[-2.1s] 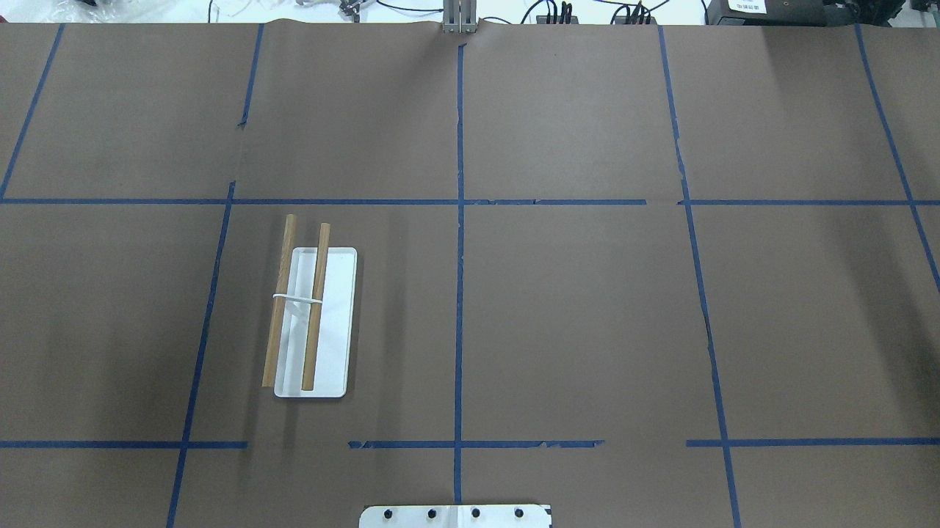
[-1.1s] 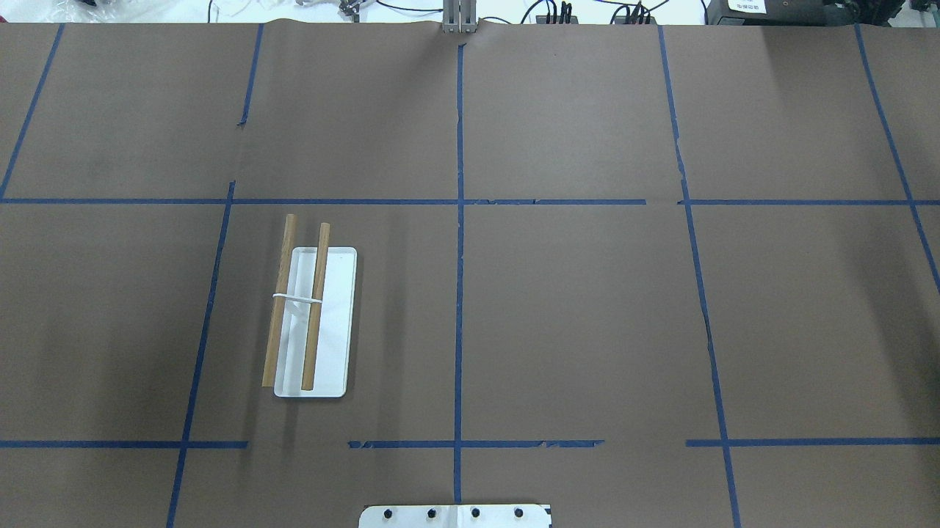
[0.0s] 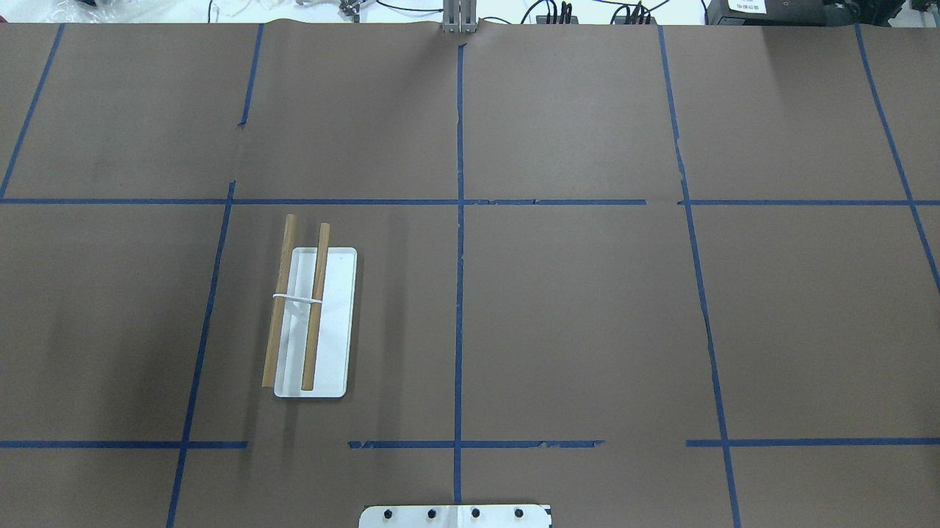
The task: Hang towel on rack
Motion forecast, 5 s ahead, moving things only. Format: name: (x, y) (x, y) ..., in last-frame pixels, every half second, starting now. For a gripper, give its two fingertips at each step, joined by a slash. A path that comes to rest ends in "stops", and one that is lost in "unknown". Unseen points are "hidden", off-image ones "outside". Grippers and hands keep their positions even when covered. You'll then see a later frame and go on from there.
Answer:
purple towel: hidden hidden hidden (910, 258) (796, 216) (577, 233) (485, 273) (452, 278) (441, 275) (436, 274) (432, 273)
robot's left gripper: outside outside outside outside outside (85, 163)/(124, 132) (204, 193)/(242, 172) (311, 234)/(353, 191) (366, 257)/(406, 210) (395, 272)/(432, 228) (420, 255)/(422, 252)
robot's right gripper: outside outside outside outside (857, 174)/(857, 175) (611, 199)/(612, 199) (484, 244)/(485, 244) (447, 245)/(448, 246) (436, 241)/(437, 241) stops

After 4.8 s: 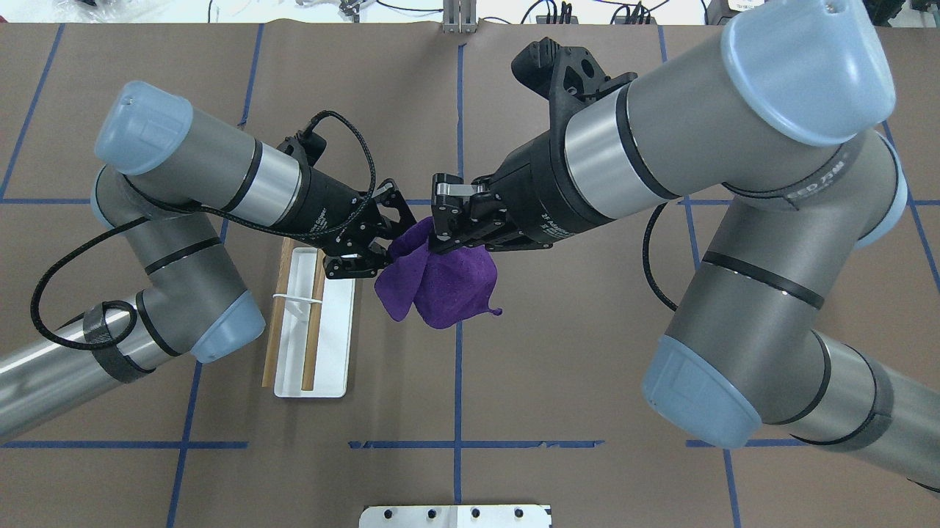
purple towel: (436, 276) (419, 273) (371, 283) (342, 297) (313, 311) (311, 323) (317, 329) stops
robot's left gripper: (411, 267)/(430, 245) (415, 241)/(416, 240) (388, 247)/(389, 246) (307, 260)/(308, 259) (242, 256)/(243, 255) (200, 266)/(216, 252) (119, 276)/(154, 251) outside/(24, 242) outside outside outside
robot's right gripper: (434, 241)/(435, 242) (440, 241)/(444, 243) (481, 232)/(540, 252) (526, 218)/(587, 241) (535, 215)/(596, 238) (560, 210)/(619, 233) (633, 190)/(690, 209) (785, 200)/(844, 200) outside outside outside

